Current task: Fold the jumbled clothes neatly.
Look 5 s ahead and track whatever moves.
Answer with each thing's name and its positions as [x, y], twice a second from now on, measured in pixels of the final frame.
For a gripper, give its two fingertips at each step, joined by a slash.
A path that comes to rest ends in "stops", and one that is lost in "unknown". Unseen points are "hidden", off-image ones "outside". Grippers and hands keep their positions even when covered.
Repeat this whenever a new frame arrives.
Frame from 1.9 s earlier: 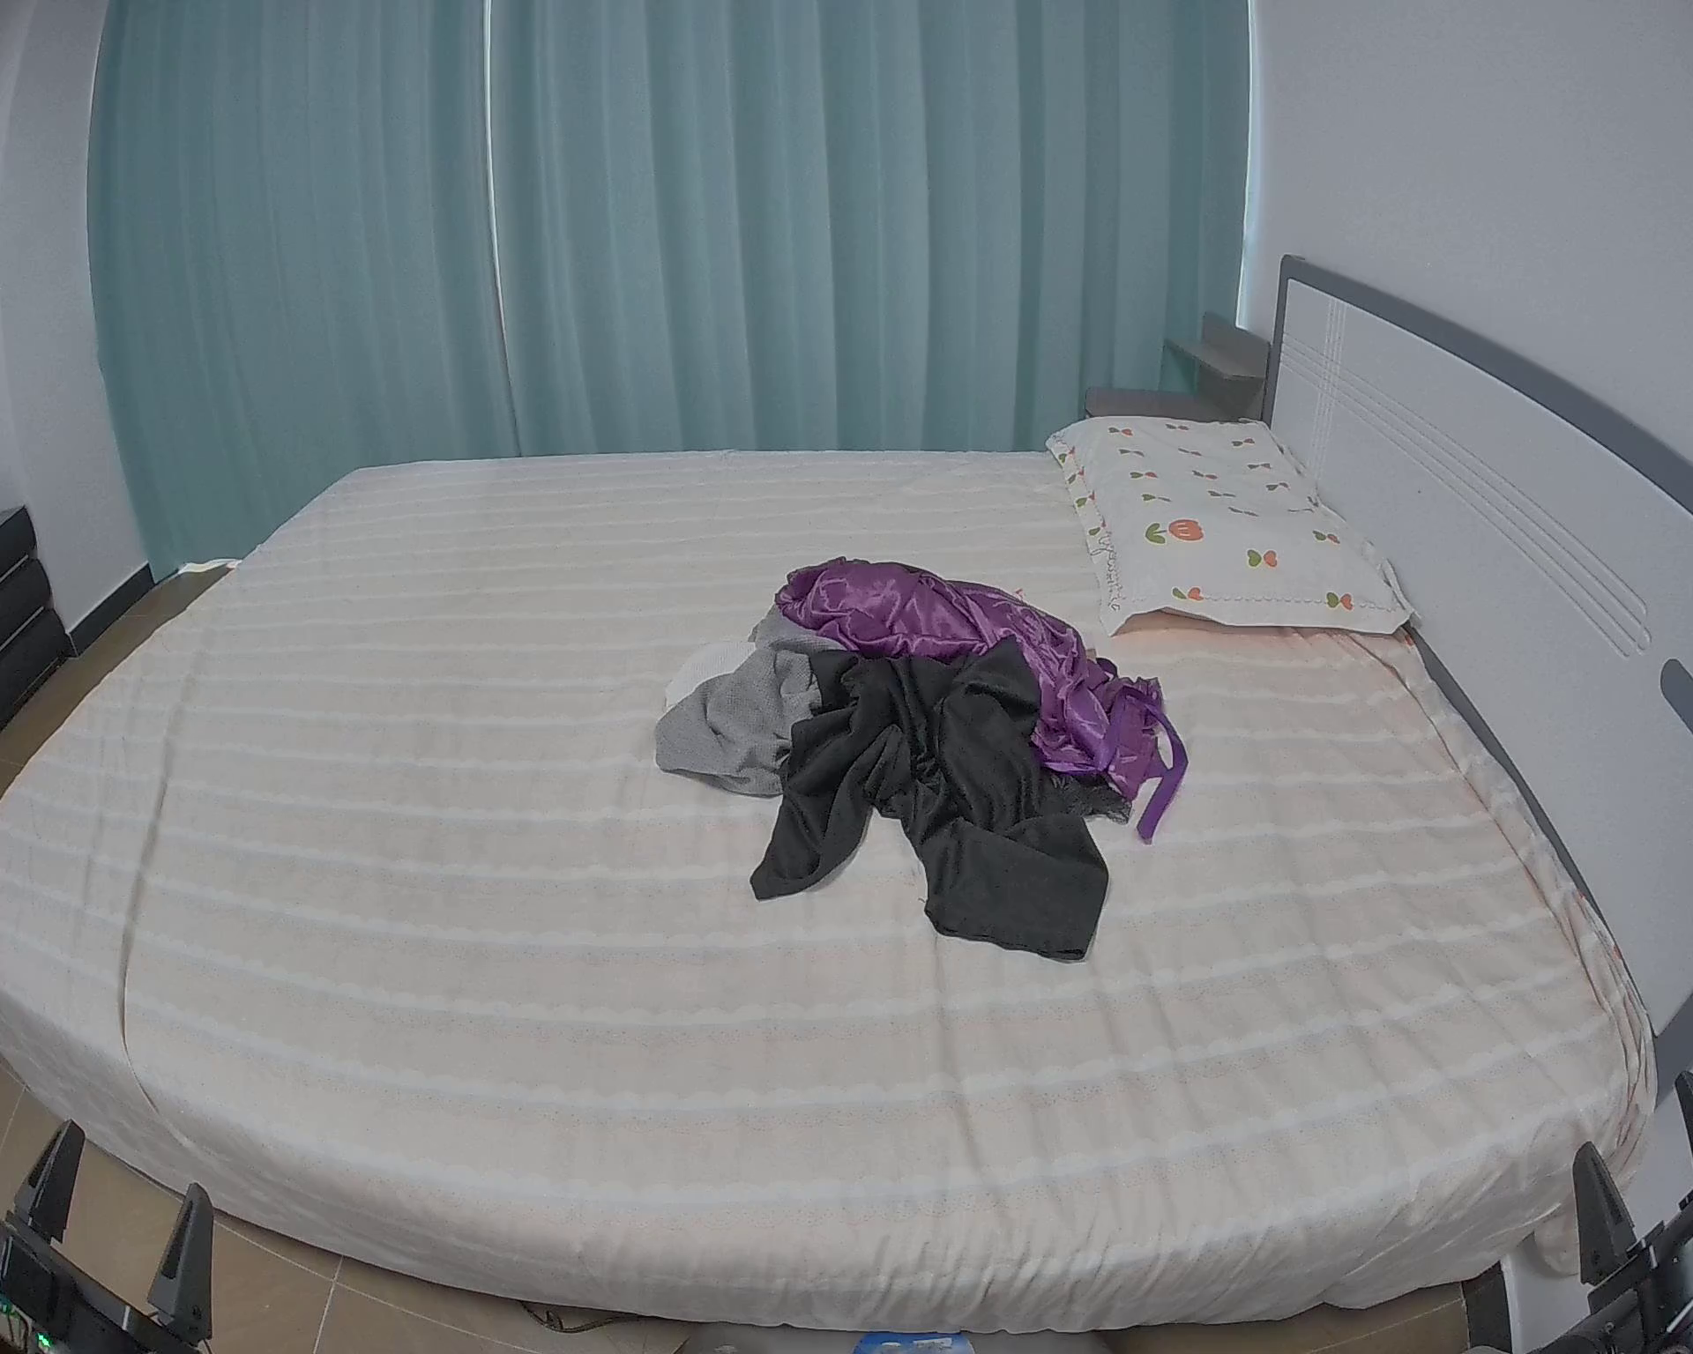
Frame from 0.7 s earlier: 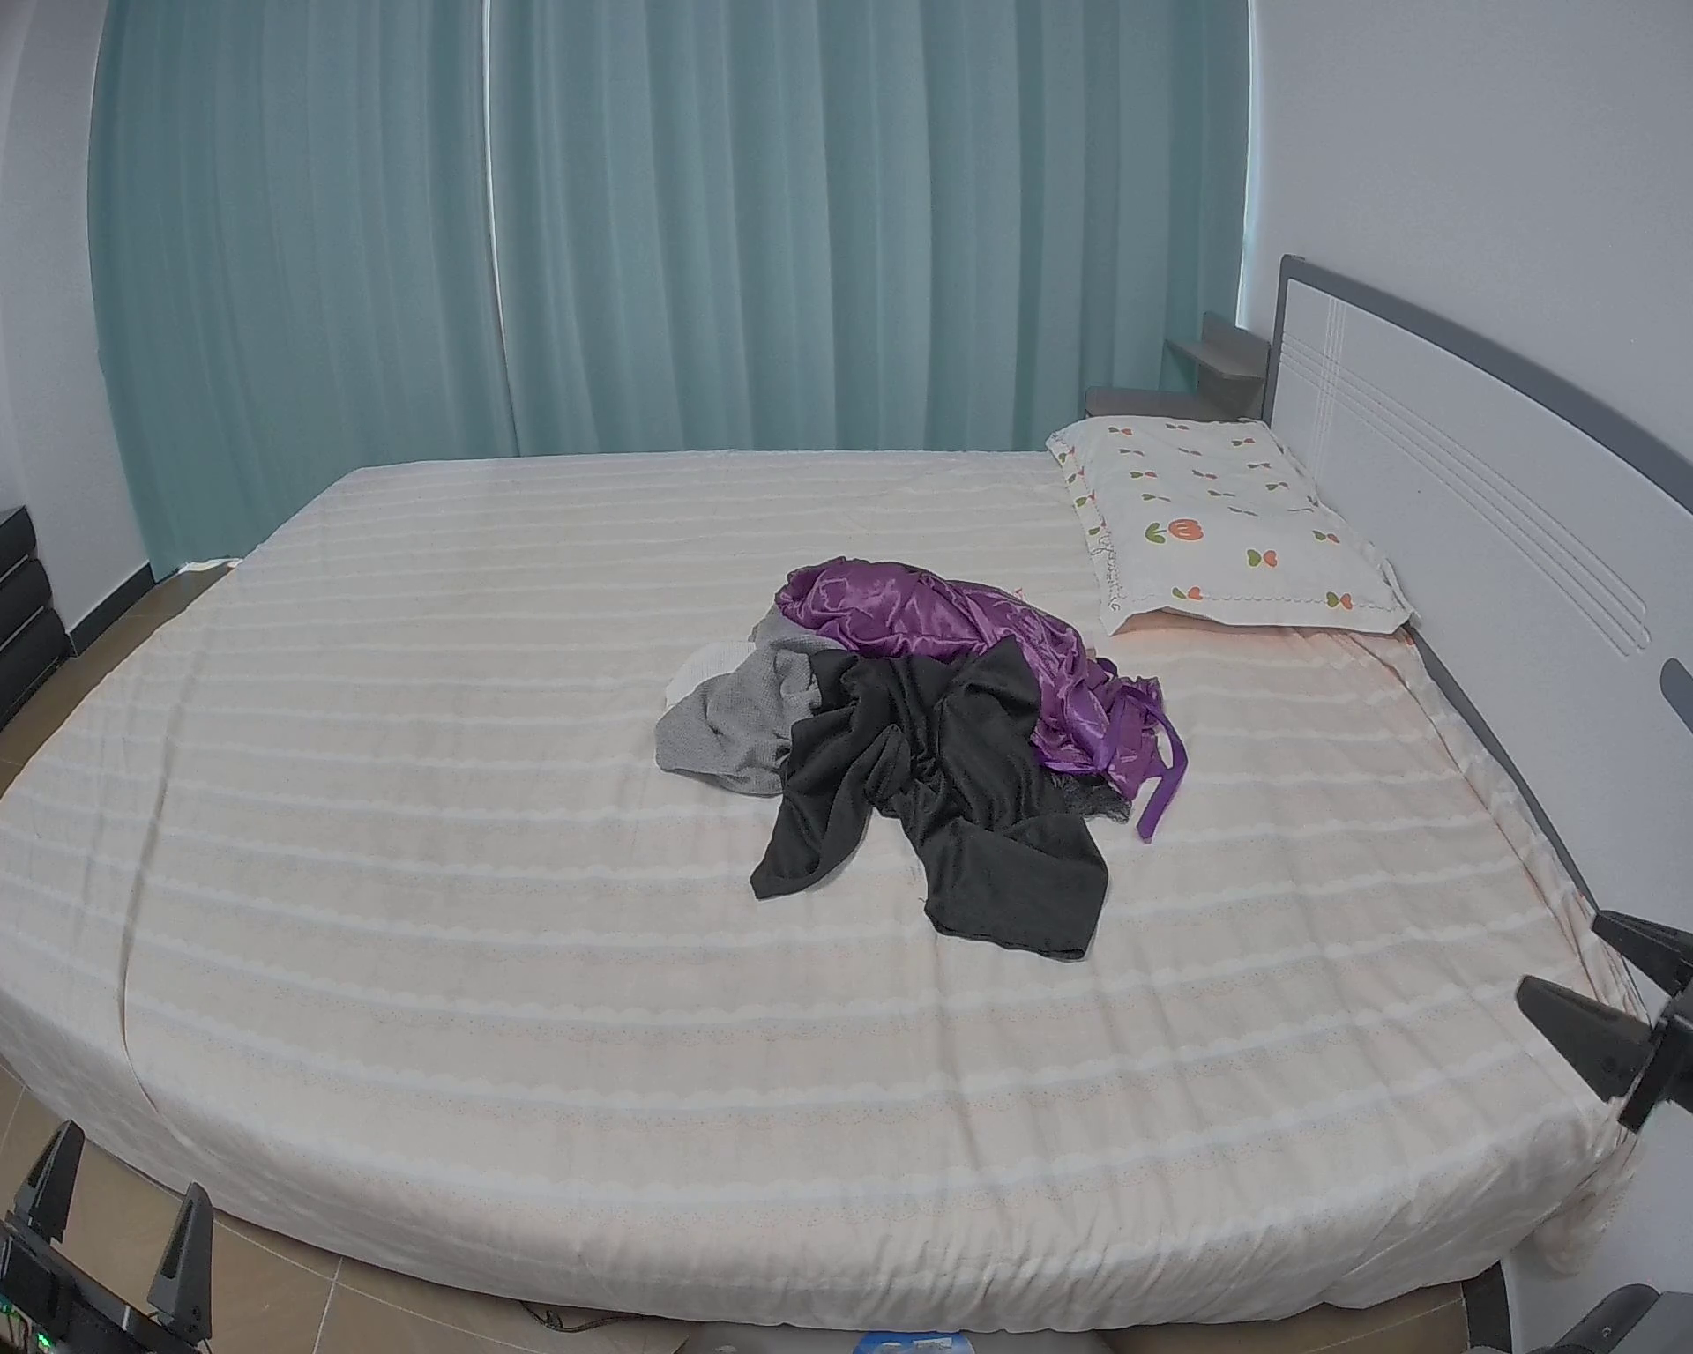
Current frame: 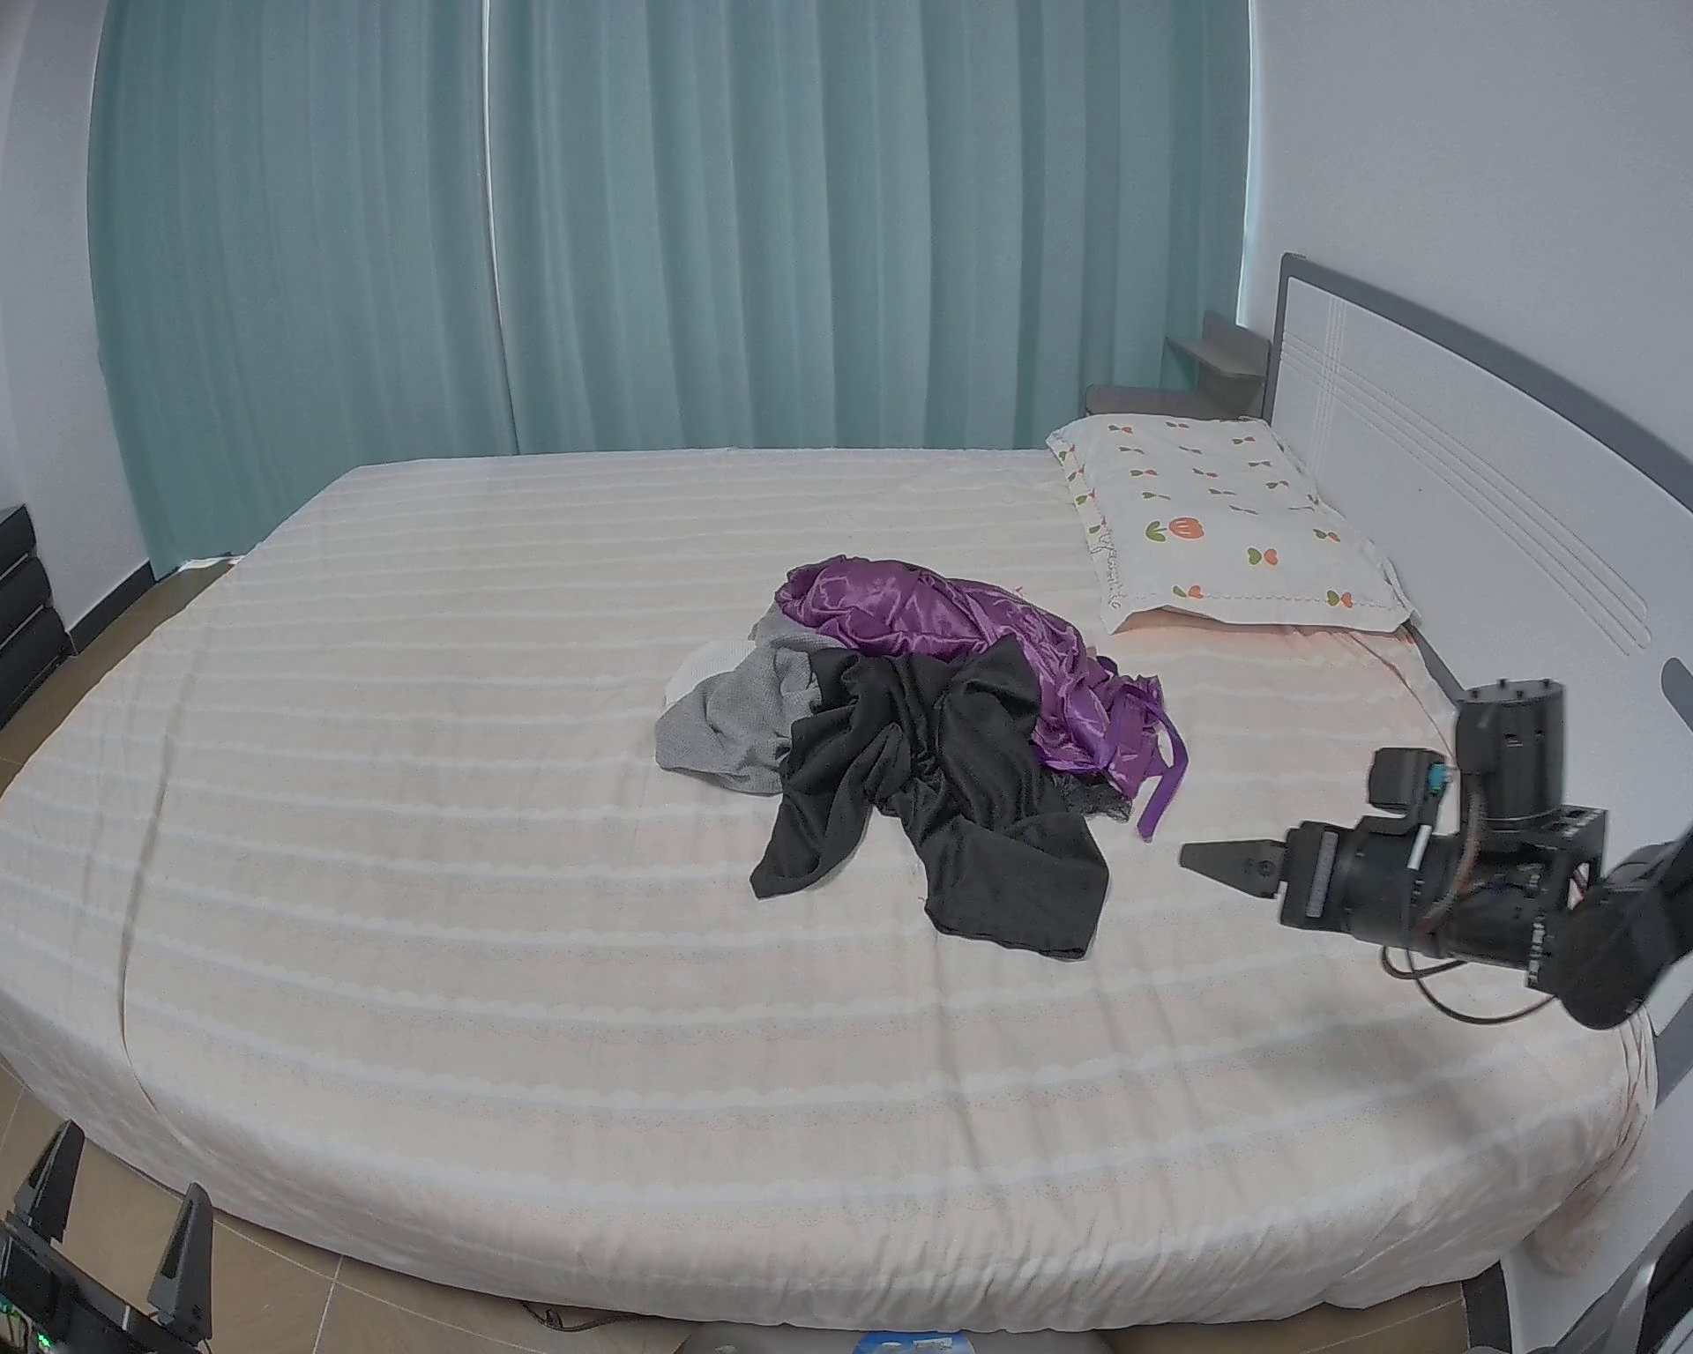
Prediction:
black T-shirt: [936, 788] [936, 788] [936, 788] [936, 788] [936, 788] [936, 788] [936, 786] [932, 779] [928, 775] [963, 800] [988, 811]
robot's left gripper: [77, 1126]/[196, 1187] [77, 1126]/[196, 1187] [77, 1126]/[195, 1187] [77, 1126]/[196, 1187] [77, 1126]/[196, 1187] [77, 1126]/[196, 1187] [77, 1126]/[196, 1187] [77, 1126]/[196, 1187] [77, 1126]/[196, 1187] [77, 1123]/[195, 1187] [38, 989]/[141, 1062]
robot's right gripper: [1186, 857]/[1283, 874] [1045, 837]/[1132, 881] [1013, 880]/[1097, 923] [1039, 893]/[1127, 933] [1011, 909]/[1099, 947] [1009, 919]/[1022, 924] [1024, 913]/[1029, 916] [1018, 899]/[1024, 903] [1025, 809]/[1030, 813] [1053, 691]/[1057, 695] [1072, 661]/[1075, 665]

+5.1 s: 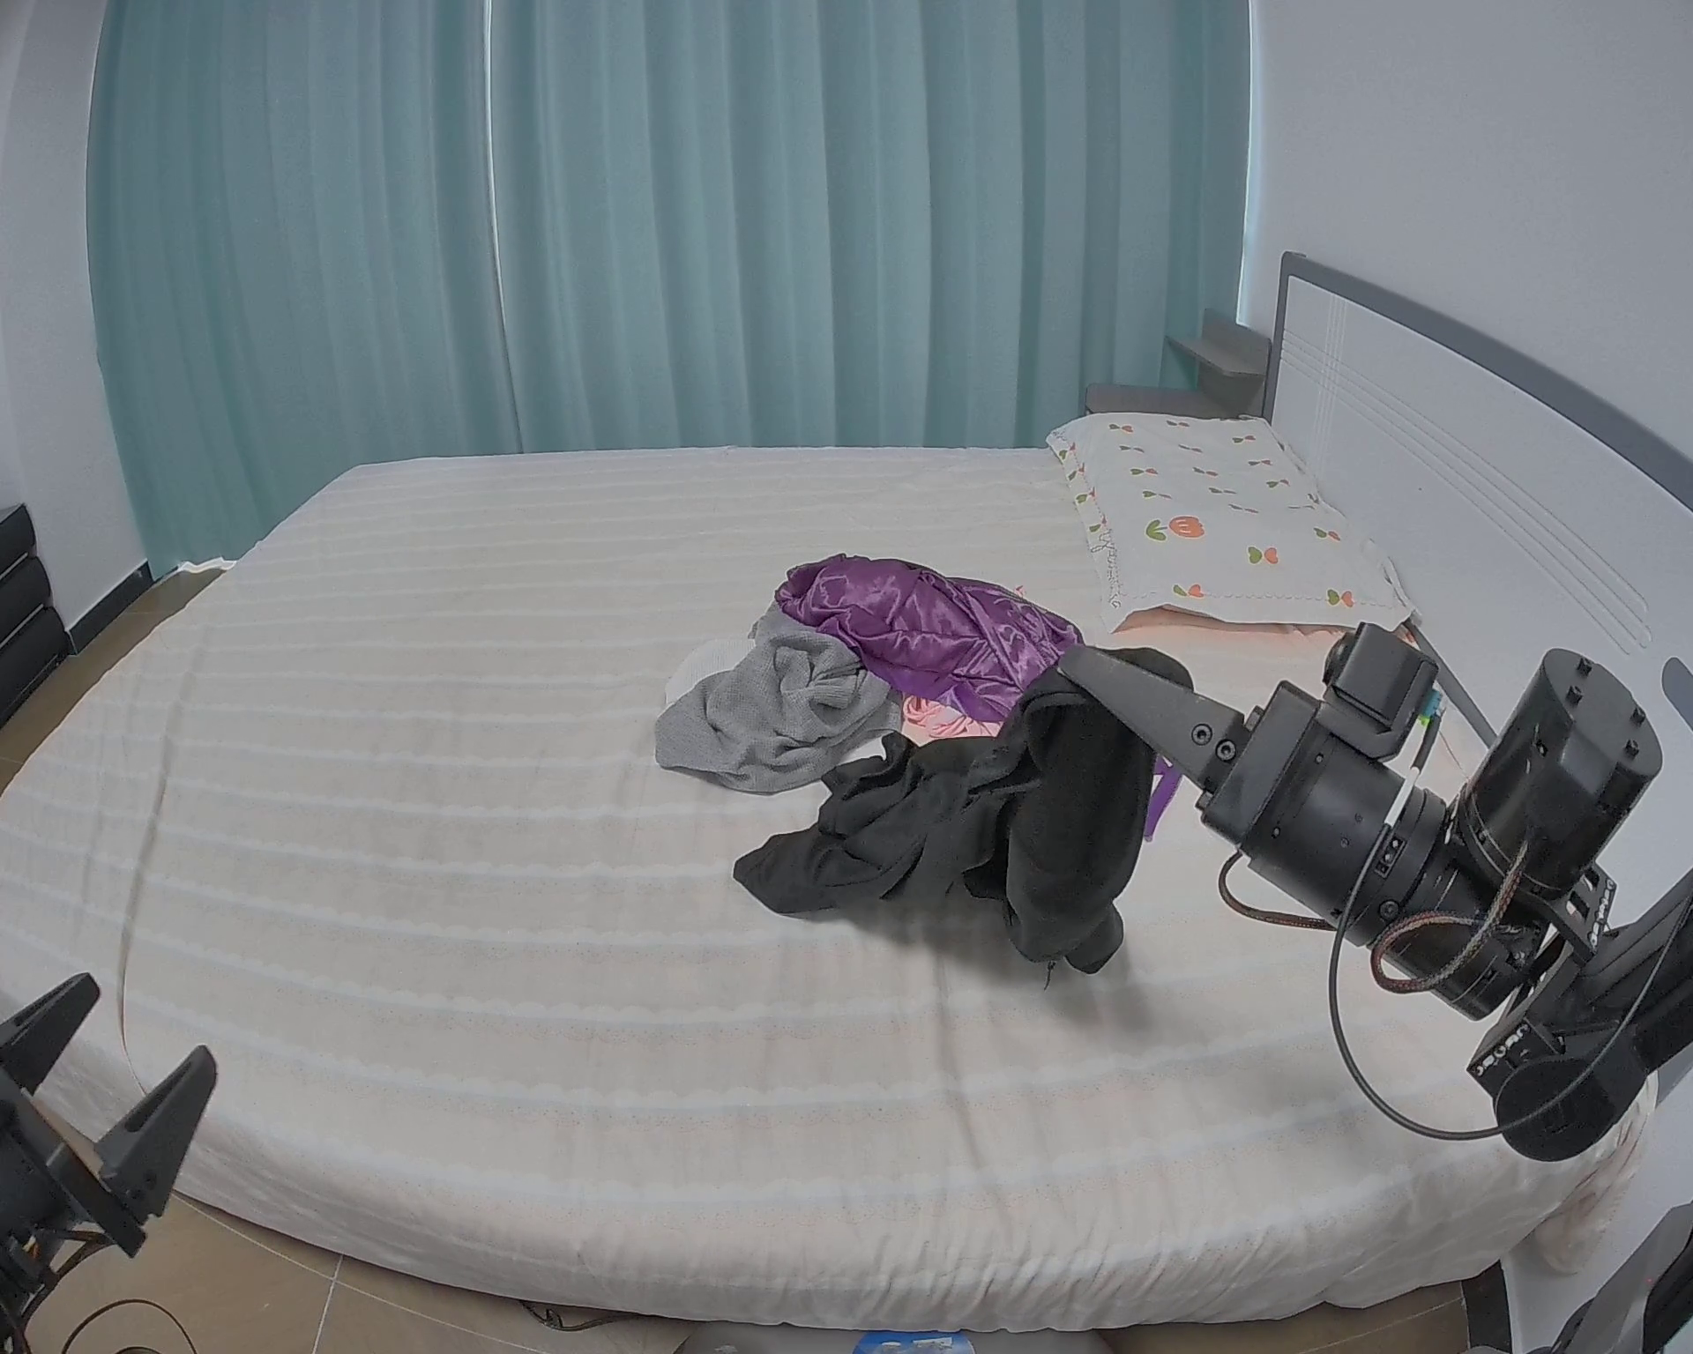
black T-shirt: [992, 812] [996, 810] [1001, 808] [1005, 807] [1019, 807] [1037, 809] [1042, 849] [976, 743] [944, 928] [915, 960] [915, 939]
robot's left gripper: [90, 980]/[199, 1052] [304, 1051]/[427, 1128] [503, 1053]/[635, 1105] [647, 1008]/[777, 1040] [740, 941]/[861, 961] [774, 925]/[802, 928] [711, 861]/[718, 860] [542, 649]/[550, 644] [568, 822]/[575, 817] [597, 954]/[604, 949] [600, 963]/[607, 959]
robot's right gripper: [1074, 662]/[1077, 666] [1102, 667]/[1105, 670] [1096, 643]/[1099, 647] [1050, 609]/[1053, 612] [1081, 605]/[1084, 607] [1129, 582]/[1131, 585] [1182, 576]/[1186, 579] [1243, 443]/[1247, 447] [1188, 705]/[1192, 709] [1160, 812]/[1164, 816] [1156, 823]/[1160, 826]

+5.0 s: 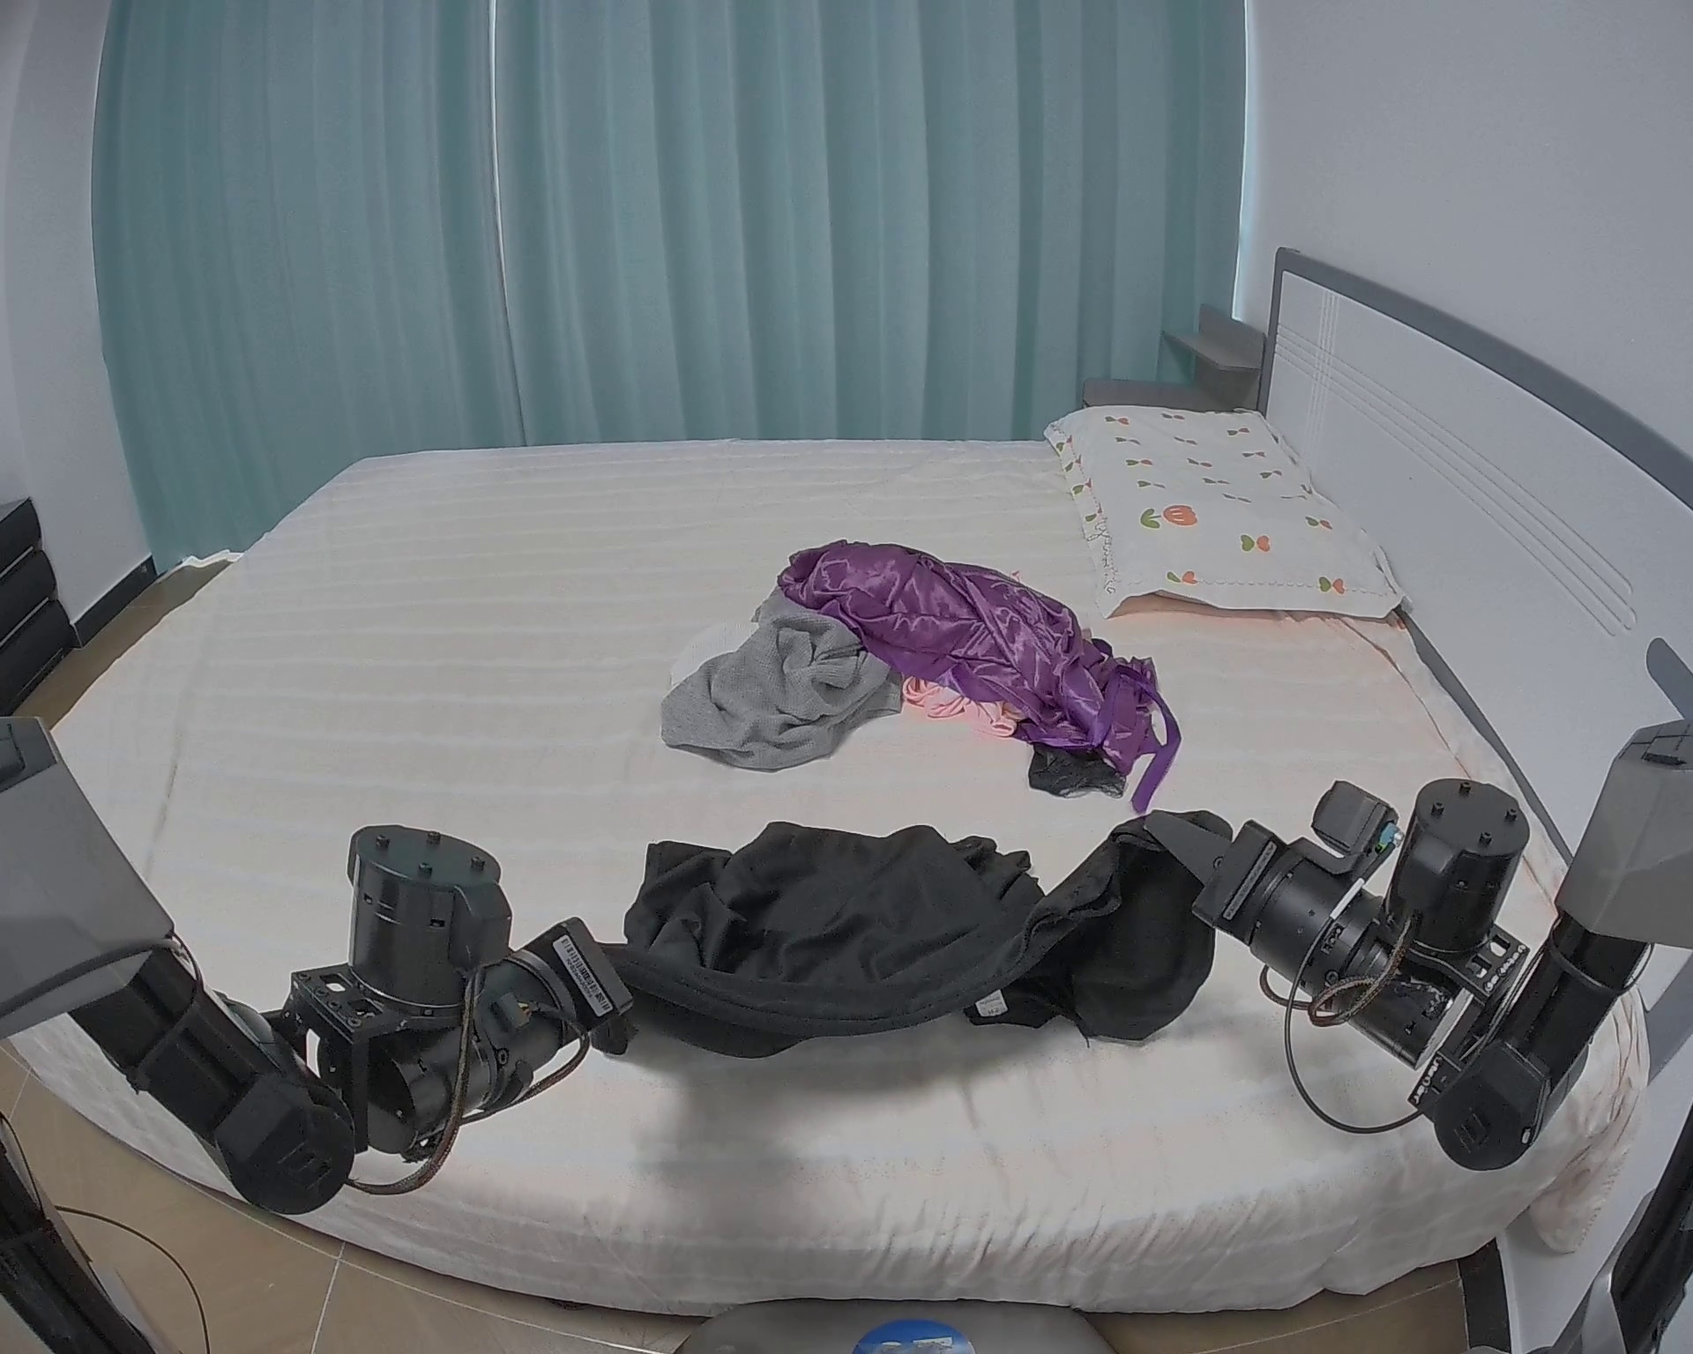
black T-shirt: [915, 939] [918, 927] [922, 911] [931, 904] [956, 905] [987, 912] [1008, 926] [1016, 936] [1012, 944] stops
robot's left gripper: [600, 963]/[607, 959] [606, 943]/[612, 938] [606, 939]/[612, 934] [604, 930]/[610, 925] [602, 928]/[608, 923] [601, 927]/[607, 921] [597, 921]/[604, 916] [595, 916]/[601, 911] [594, 917]/[600, 912] [565, 916]/[571, 911] [536, 923]/[543, 918]
robot's right gripper: [1156, 823]/[1160, 826] [1160, 813]/[1164, 816] [1160, 813]/[1164, 816] [1163, 808]/[1167, 811] [1179, 795]/[1183, 798] [1186, 786]/[1191, 789] [1190, 780]/[1194, 784] [1191, 778]/[1195, 782] [1191, 778]/[1195, 782] [1209, 796]/[1213, 800] [1262, 799]/[1266, 803]

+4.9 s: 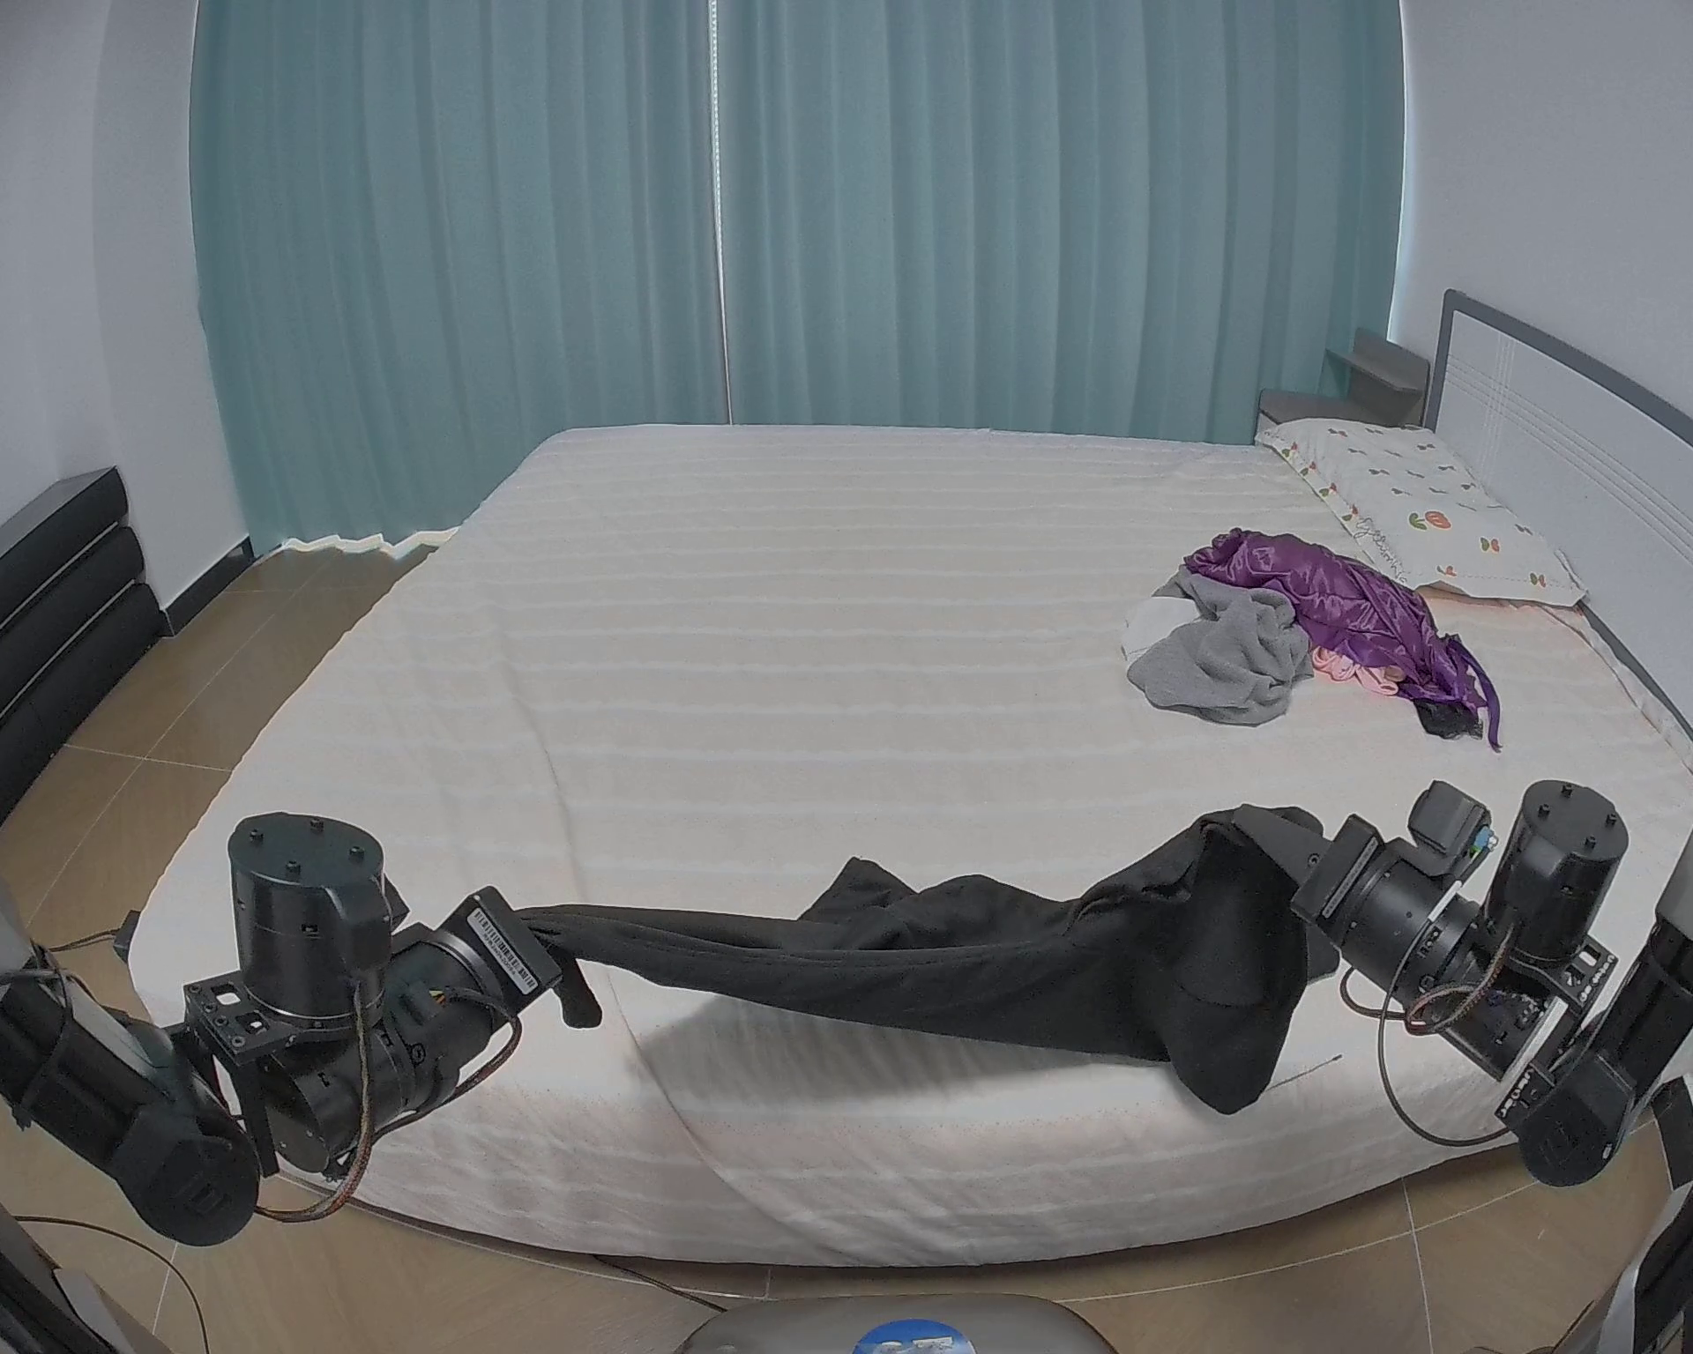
black T-shirt: [1005, 957] [1003, 894] [984, 751] [944, 817] [934, 915] [935, 970] [925, 979] stops
robot's left gripper: [544, 930]/[550, 925] [477, 845]/[483, 839] [506, 622]/[513, 614] [583, 616]/[589, 610] [652, 702]/[658, 697] [657, 808]/[710, 761] [613, 822]/[686, 752] [589, 873]/[665, 806] [550, 839]/[617, 756] [531, 913]/[600, 826] [529, 1002]/[594, 904]
robot's right gripper: [1243, 818]/[1247, 821] [1387, 654]/[1389, 659] [1399, 395]/[1402, 403] [1270, 450]/[1275, 456] [1197, 597]/[1202, 602] [1128, 685]/[1176, 722] [1154, 660]/[1220, 718] [1175, 739]/[1236, 802] [1191, 796]/[1248, 863] [1202, 832]/[1259, 898] [1208, 912]/[1268, 975]

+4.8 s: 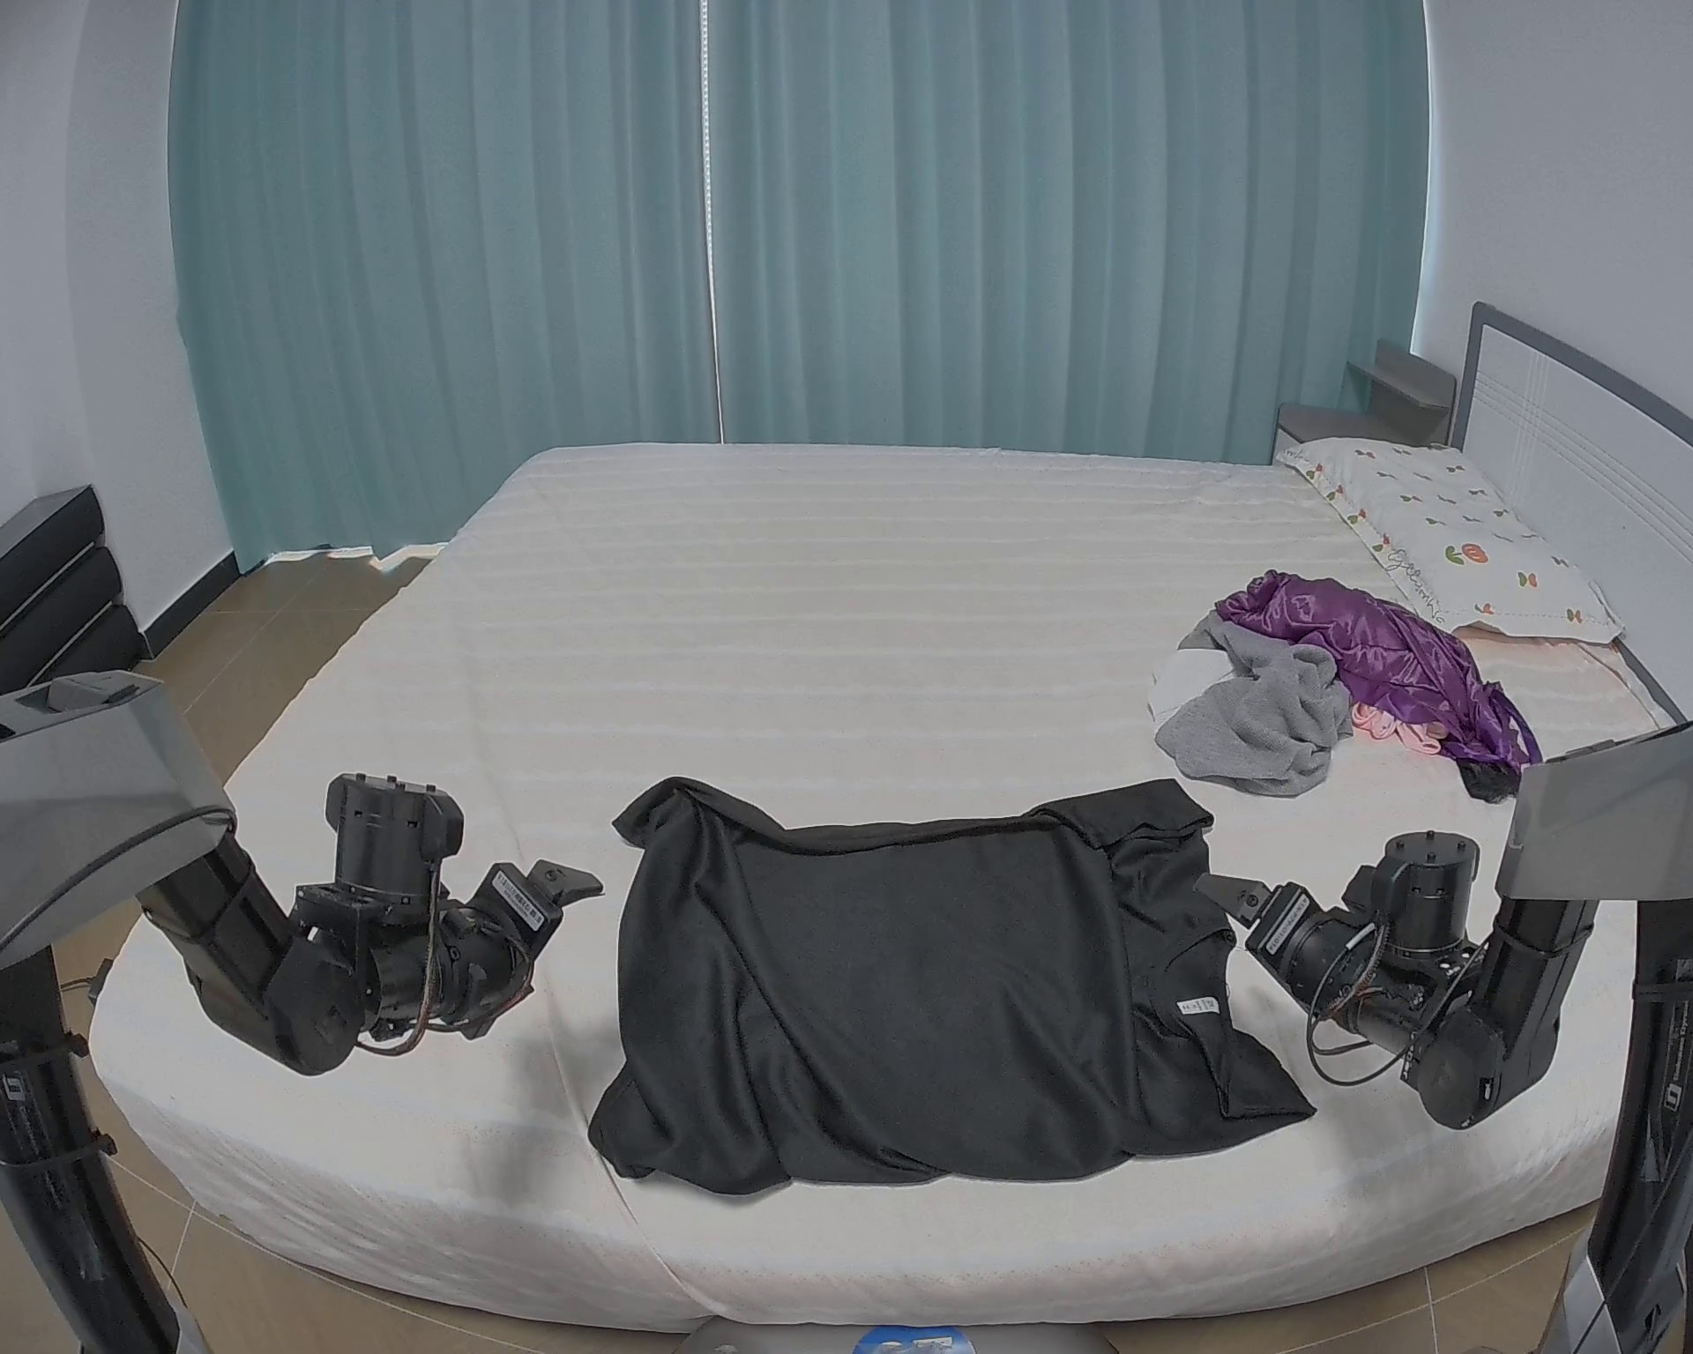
black T-shirt: [926, 992] [926, 990] [924, 968] [921, 958] [856, 960] [842, 963] stops
robot's left gripper: [528, 978]/[595, 883] [529, 1043]/[595, 947] [530, 1049]/[595, 951] [543, 1046]/[604, 945] [542, 1044]/[604, 943] [534, 1043]/[598, 943] [500, 1073]/[583, 995] [488, 1121]/[581, 1056] [476, 1132]/[569, 1070] [462, 1121]/[549, 1053] [496, 1085]/[500, 1081]
robot's right gripper: [1205, 884]/[1264, 949] [1198, 945]/[1253, 1011] [1194, 952]/[1249, 1018] [1194, 949]/[1248, 1016] [1194, 945]/[1248, 1011] [1188, 951]/[1243, 1016] [1184, 960]/[1240, 1024] stops

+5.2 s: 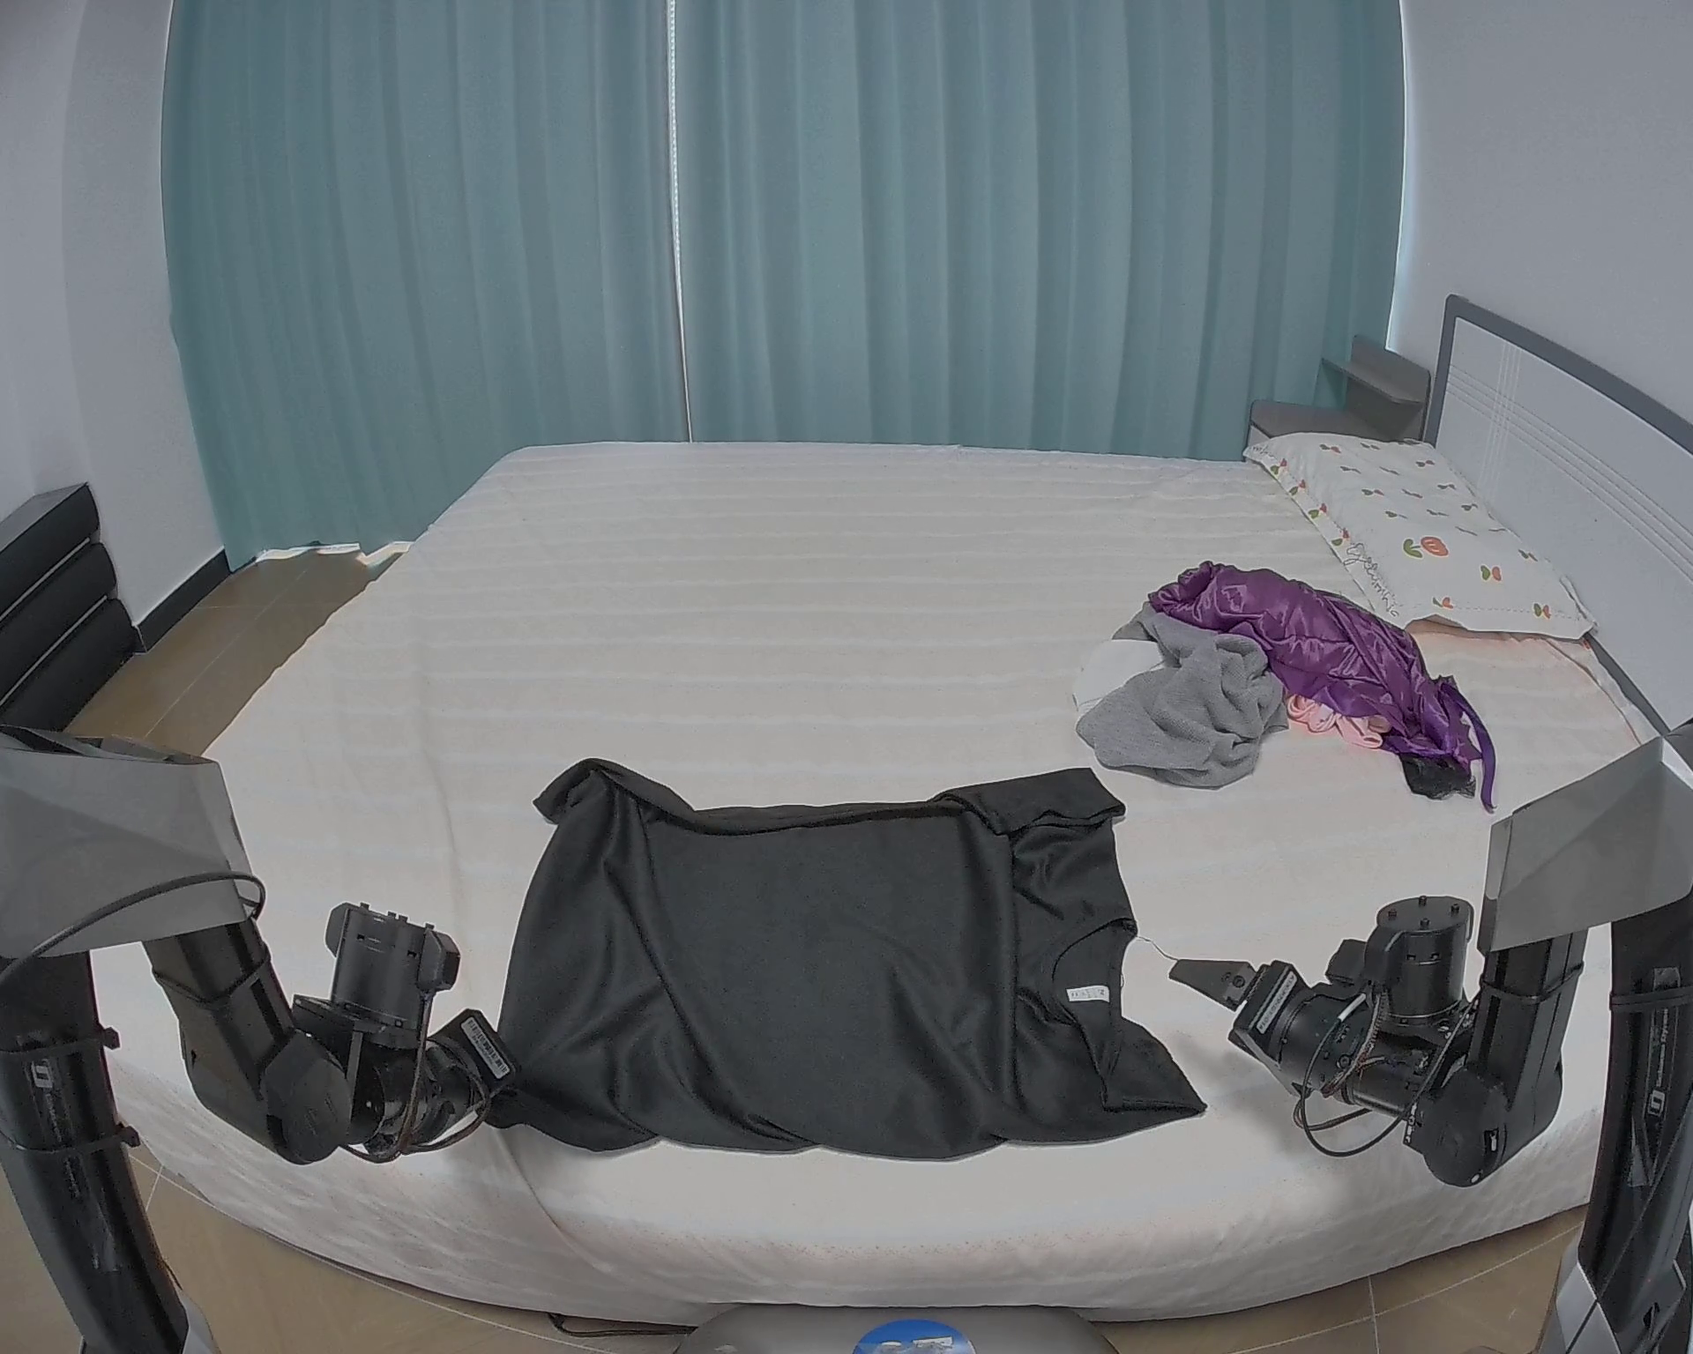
robot's left gripper: [486, 1077]/[491, 1074] [452, 1064]/[458, 1061] [413, 1079]/[510, 1021] [441, 1069]/[520, 993] stops
robot's right gripper: [1178, 970]/[1235, 1034] [1165, 974]/[1224, 1036] [1128, 985]/[1194, 1036] [1073, 999]/[1141, 1020] [1143, 960]/[1148, 961] [1206, 886]/[1210, 887] [1161, 885]/[1231, 916] [1166, 1009]/[1242, 1035] [1186, 1029]/[1197, 1031] [1179, 935]/[1185, 937] [1157, 1006]/[1236, 1031]

